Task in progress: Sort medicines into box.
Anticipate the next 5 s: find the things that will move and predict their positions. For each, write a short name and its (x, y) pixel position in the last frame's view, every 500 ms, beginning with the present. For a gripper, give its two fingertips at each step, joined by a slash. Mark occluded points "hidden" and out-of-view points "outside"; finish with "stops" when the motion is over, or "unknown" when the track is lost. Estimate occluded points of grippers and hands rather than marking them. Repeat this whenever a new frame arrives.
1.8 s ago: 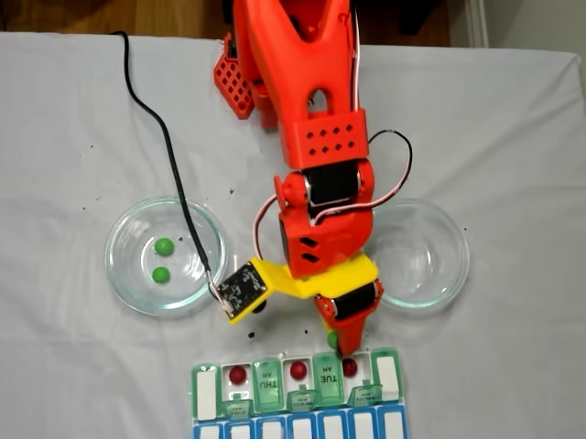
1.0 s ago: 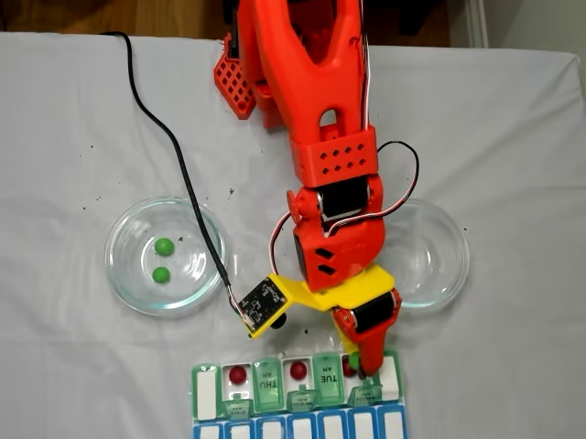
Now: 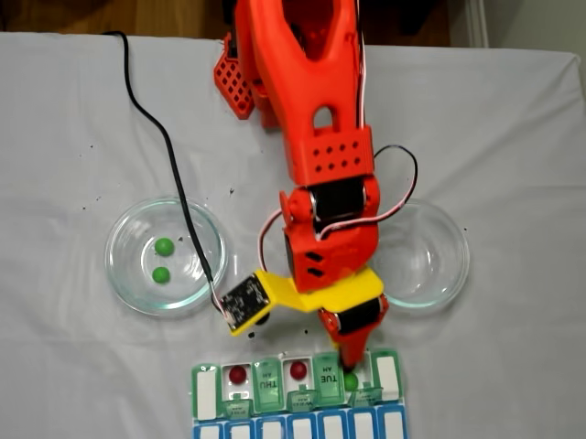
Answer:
gripper: (343, 355)/(348, 363) (278, 315)/(278, 315) (207, 273)/(207, 273) (171, 241)/(189, 255) (158, 242)/(193, 260) (148, 243)/(185, 260) (146, 249)/(176, 262) (156, 242)/(182, 252) (155, 243)/(180, 254) (157, 240)/(169, 245) (167, 235)/(177, 240)

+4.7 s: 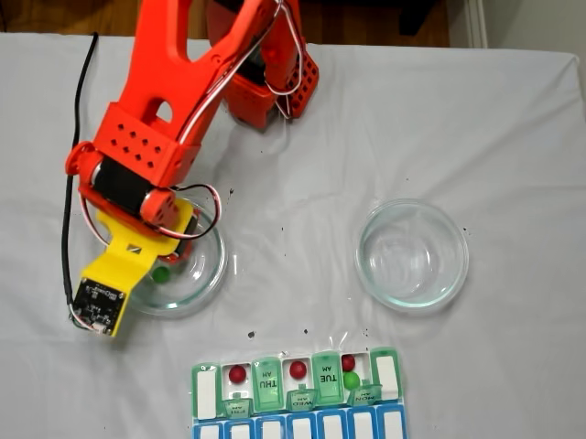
green pill: hidden hidden (268, 325) (290, 350) (296, 367) (294, 382) stops
gripper: (159, 238)/(170, 242) (159, 262)/(169, 269) (256, 334)/(265, 342) (293, 364)/(300, 372) (293, 377)/(300, 385) (293, 385)/(313, 405) (284, 368)/(286, 371) (208, 265)/(208, 265) (165, 272)/(166, 275) (171, 252)/(171, 276) (165, 261)/(165, 287)

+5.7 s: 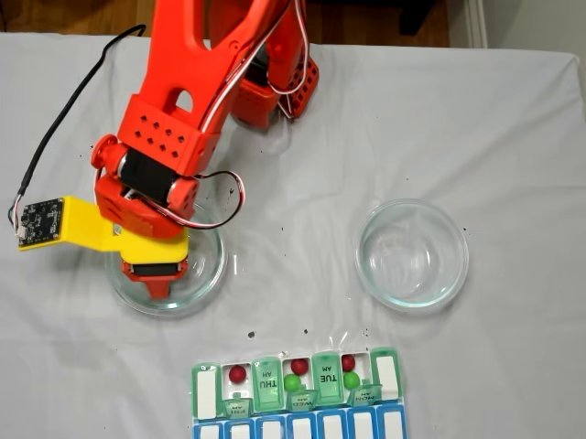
gripper: (162, 269)/(161, 294) (159, 272)/(159, 287) (162, 274)/(162, 284) (150, 271)/(150, 280) (185, 336)/(184, 345) (220, 361)/(221, 370) (232, 364)/(233, 373) (230, 384)/(231, 393) (230, 386)/(233, 413) (241, 378)/(241, 379) (372, 401)/(372, 401)

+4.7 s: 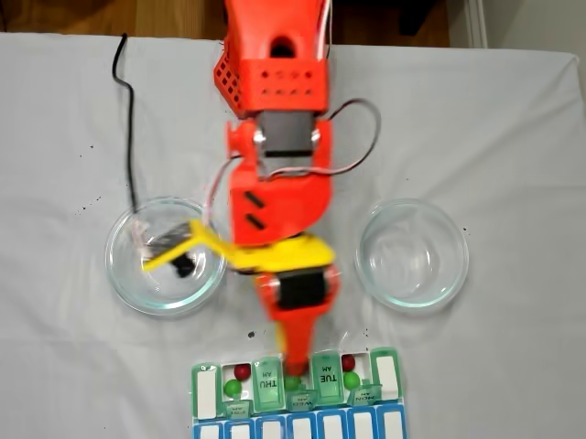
green MON pillbox lid: (365, 395) (365, 395) (365, 393) (361, 383) (358, 377) stops
gripper: (298, 376)/(298, 376) (380, 400)/(380, 400) (380, 404)/(380, 404) (359, 381)/(359, 381) (360, 364)/(360, 364) (355, 357)/(355, 357) (353, 341)/(353, 341) (353, 353)/(353, 353) (328, 413)/(328, 413) (297, 412)/(297, 412) (301, 402)/(301, 402)

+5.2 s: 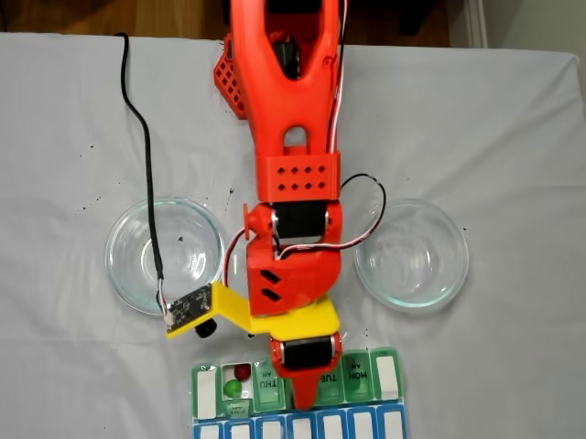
green FRI pillbox lid: (238, 408) (238, 408) (238, 408) (238, 408) (238, 408) (238, 408) (238, 405) (238, 390) stops
gripper: (303, 407)/(303, 407) (300, 377)/(300, 377) (299, 367)/(299, 367) (298, 380)/(298, 380) (272, 433)/(272, 433) (238, 419)/(238, 419) (228, 427)/(228, 427) (233, 392)/(233, 392) (228, 377)/(228, 377) (245, 365)/(245, 365) (245, 346)/(246, 346)

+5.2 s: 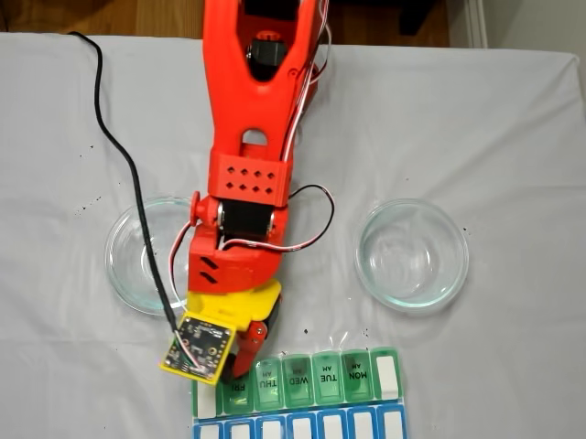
gripper: (246, 332)/(246, 332) (249, 329)/(249, 330) (256, 326)/(256, 326) (267, 326)/(267, 326) (236, 288)/(236, 288) (270, 222)/(270, 222) (274, 190)/(274, 190) stops

